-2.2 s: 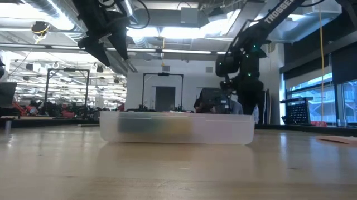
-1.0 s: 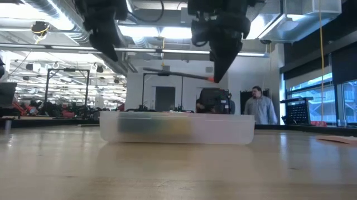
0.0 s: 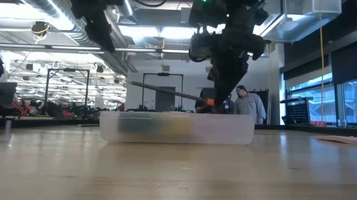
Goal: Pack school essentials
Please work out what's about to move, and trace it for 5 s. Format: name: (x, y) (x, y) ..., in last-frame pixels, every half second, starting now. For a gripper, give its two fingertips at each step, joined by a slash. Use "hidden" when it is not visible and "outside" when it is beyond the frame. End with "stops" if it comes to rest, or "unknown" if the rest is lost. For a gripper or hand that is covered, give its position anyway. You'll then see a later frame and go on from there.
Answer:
black pencil with orange eraser cap: (171, 92) (170, 109) (170, 110) hidden hidden hidden hidden hidden hidden hidden hidden
robot's left gripper: (113, 52)/(107, 32) (114, 48)/(106, 26) (115, 48)/(107, 26) (116, 47)/(108, 26) (116, 48)/(111, 28) (115, 60)/(127, 52) (112, 65)/(125, 60) (112, 79)/(125, 80) (118, 97)/(129, 95) (120, 112)/(130, 112) (121, 120)/(131, 121)
robot's right gripper: (217, 106)/(217, 107) (220, 121)/(219, 121) (220, 125)/(219, 125) (220, 127)/(219, 128) (221, 126)/(218, 127) (203, 92)/(203, 95) (188, 57)/(190, 61) (184, 46)/(186, 50) (186, 39)/(187, 42) stops

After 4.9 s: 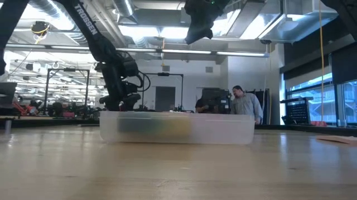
black pencil with pink eraser cap: (102, 125) (102, 125) (102, 125) (102, 125) (102, 125) (102, 125) (102, 125) (102, 125) (100, 118) (100, 108) (106, 90)
robot's left gripper: (121, 119)/(131, 120) (120, 120)/(130, 121) (120, 120)/(130, 120) (120, 123)/(130, 124) (121, 124)/(128, 124) (121, 123)/(125, 124) (122, 123)/(124, 124) (123, 124)/(123, 124) (121, 124)/(121, 124) (123, 107)/(124, 107) (132, 88)/(133, 88)
robot's right gripper: (187, 40)/(188, 43) (187, 40)/(188, 43) (187, 40)/(188, 43) (187, 40)/(188, 43) (187, 40)/(188, 43) (187, 40)/(188, 43) (187, 40)/(188, 43) (187, 40)/(188, 43) (188, 41)/(189, 44) (192, 43)/(193, 46) (199, 27)/(200, 31)

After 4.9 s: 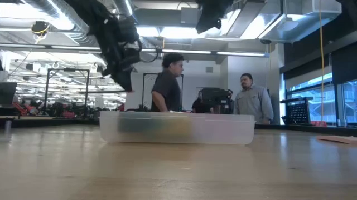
black pencil with pink eraser cap: (105, 92) (110, 83) (127, 69) (150, 67) (165, 77) (167, 84) (166, 90) (166, 95) hidden hidden hidden
robot's left gripper: (130, 91)/(131, 91) (142, 80)/(142, 80) (157, 63)/(158, 62) (184, 48)/(184, 47) (201, 53)/(201, 52) (201, 65)/(201, 64) (200, 78)/(201, 77) (200, 78)/(201, 77) (199, 80)/(200, 77) (189, 79)/(190, 77) (167, 44)/(167, 40)
robot's right gripper: (197, 30)/(198, 33) (209, 25)/(209, 29) (217, 9)/(216, 14) outside outside/(227, 4) outside/(226, 3) outside outside outside outside (289, 8)/(291, 13)

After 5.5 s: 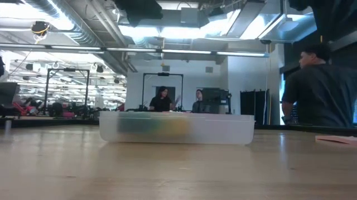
robot's right gripper: (326, 33)/(334, 36) (331, 41)/(340, 44) (332, 49)/(342, 51) (348, 79)/outside (330, 82)/outside (321, 90)/outside (320, 109)/outside (325, 120)/outside (342, 122)/(341, 117) outside/(335, 125) outside/(333, 126)

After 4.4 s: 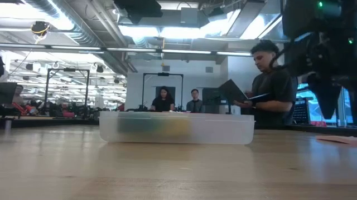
pink paper note cards: (344, 139) (344, 139) (344, 139) (344, 139) (344, 139) (343, 139) (340, 140) (337, 140) stops
robot's right gripper: outside/(330, 119) outside/(330, 124) outside/(335, 129) outside/(333, 129) outside/(332, 134) outside/(330, 137) outside/(321, 132) outside/(325, 128) outside/(325, 132) outside/(321, 136) (354, 147)/(316, 136)

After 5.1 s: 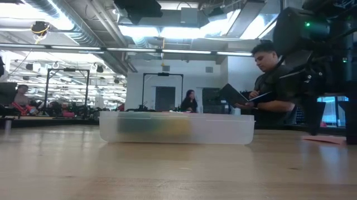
pink paper note cards: (334, 140) (330, 140) (327, 139) (324, 139) (324, 139) (324, 139) (324, 139) (324, 139) (320, 134) (315, 128) (287, 101)
robot's left gripper: (162, 14)/(160, 9) (162, 14)/(160, 9) (162, 14)/(160, 9) (162, 14)/(160, 9) (162, 14)/(160, 9) (162, 14)/(160, 9) (162, 14)/(160, 9) (162, 14)/(160, 9) (162, 14)/(160, 9) (161, 15)/(159, 9) (153, 25)/(151, 19)
robot's right gripper: (351, 147)/(313, 136) (339, 147)/(305, 136) (346, 141)/(306, 134) (337, 141)/(302, 131) (340, 147)/(304, 135) (332, 148)/(293, 135) (332, 148)/(294, 141) (332, 148)/(295, 141) (331, 148)/(295, 141) (319, 142)/(293, 137) (287, 106)/(274, 108)

